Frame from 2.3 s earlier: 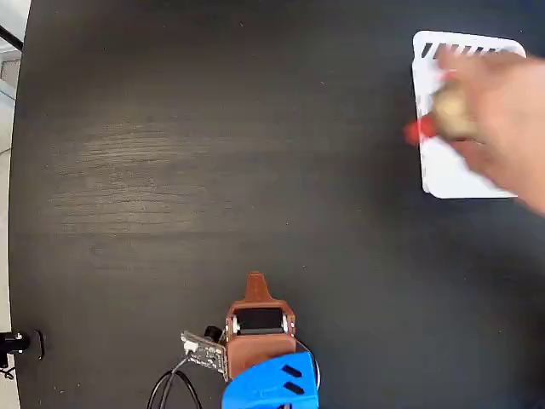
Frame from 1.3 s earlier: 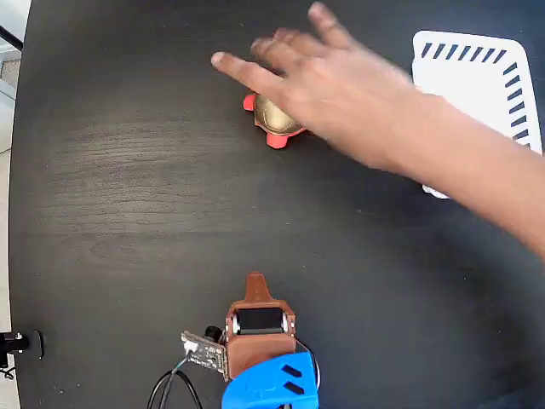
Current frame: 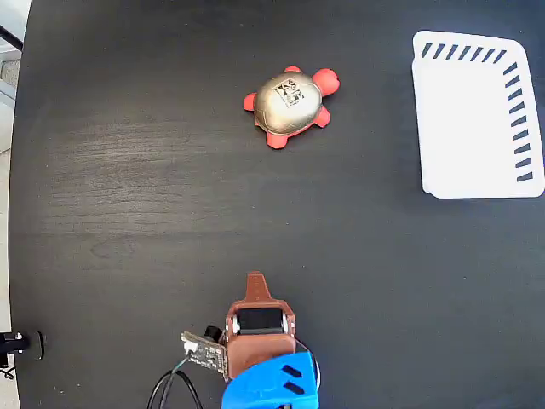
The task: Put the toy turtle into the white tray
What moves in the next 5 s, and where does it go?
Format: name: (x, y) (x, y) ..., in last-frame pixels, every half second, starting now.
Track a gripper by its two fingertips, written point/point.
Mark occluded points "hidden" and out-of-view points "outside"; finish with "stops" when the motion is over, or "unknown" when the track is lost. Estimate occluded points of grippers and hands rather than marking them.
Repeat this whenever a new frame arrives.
brown robot gripper: (255, 273)/(255, 278) (255, 273)/(255, 278) (255, 273)/(255, 278) (255, 272)/(255, 278) (257, 262)/(257, 268) (264, 218)/(267, 230) (273, 162)/(281, 181) (280, 106)/(294, 136) (259, 62)/(298, 129) (265, 65)/(299, 127) (274, 75)/(299, 126)

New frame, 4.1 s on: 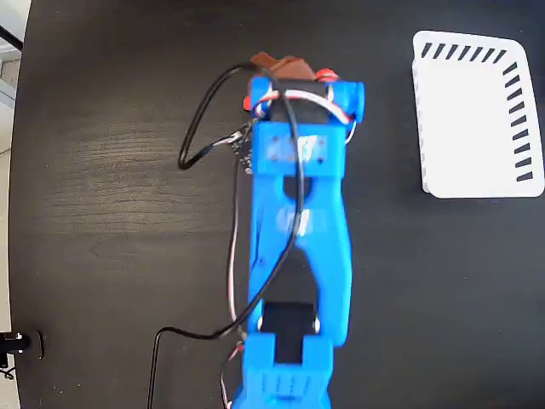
toy turtle with gold shell: (290, 105) (290, 104) (290, 103) (290, 103) (302, 95) (380, 99) (474, 116) (488, 103) (475, 92) (472, 91) (464, 91)
brown robot gripper: (256, 56)/(298, 128) (266, 66)/(299, 127) (275, 76)/(299, 126) (280, 80)/(300, 125) (293, 73)/(310, 118) (379, 76)/(381, 124) (480, 93)/(466, 140) (496, 81)/(479, 127) (481, 68)/(467, 115) (484, 60)/(467, 119) (492, 60)/(472, 125)

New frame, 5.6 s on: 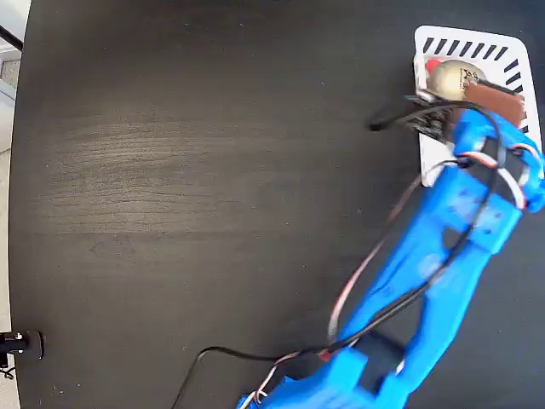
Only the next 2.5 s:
brown robot gripper: (477, 104)/(470, 121) (319, 104)/(318, 113) (261, 160)/(260, 168) (250, 227)/(250, 233) (250, 267)/(250, 273) (254, 272)/(254, 277)

